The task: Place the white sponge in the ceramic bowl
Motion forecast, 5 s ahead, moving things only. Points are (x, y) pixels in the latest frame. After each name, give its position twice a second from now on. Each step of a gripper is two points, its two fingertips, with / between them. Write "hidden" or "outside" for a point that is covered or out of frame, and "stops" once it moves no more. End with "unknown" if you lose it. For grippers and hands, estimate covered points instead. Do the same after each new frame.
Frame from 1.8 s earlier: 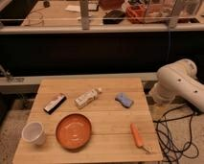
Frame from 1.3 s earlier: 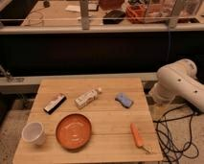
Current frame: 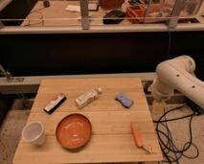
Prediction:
robot's right gripper: (156, 114)/(150, 92) (149, 100)/(144, 80) (136, 96)/(132, 78) (129, 101)/(126, 84) (123, 109)/(119, 92) (128, 113)/(124, 95) (131, 111)/(126, 95) (130, 108)/(124, 92) (132, 107)/(126, 92) (133, 108)/(126, 92) (133, 106)/(126, 92)

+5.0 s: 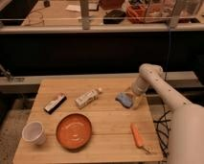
light blue sponge: (124, 100) (123, 100) (122, 98) (124, 93) (124, 93) (117, 100) (109, 102) (104, 105) (93, 111) (81, 118) (77, 123)
robot's right gripper: (133, 106)/(126, 92) (133, 104)/(127, 93) (131, 100)/(129, 97) (132, 99)/(130, 94) (133, 98)/(130, 92) (126, 101)/(125, 100) (119, 105)/(115, 101) (116, 106)/(112, 102) (102, 112)/(101, 111) (89, 121)/(88, 119) (85, 123)/(84, 122)

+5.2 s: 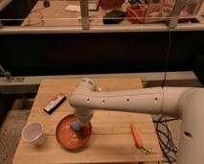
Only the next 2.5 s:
light blue sponge: (77, 125) (76, 127) (75, 127) (75, 127) stops
robot's right gripper: (84, 124)/(83, 122) (83, 124)/(81, 123) (83, 125)/(80, 123) (82, 126)/(79, 123) (83, 127)/(77, 122) (85, 130)/(74, 120)

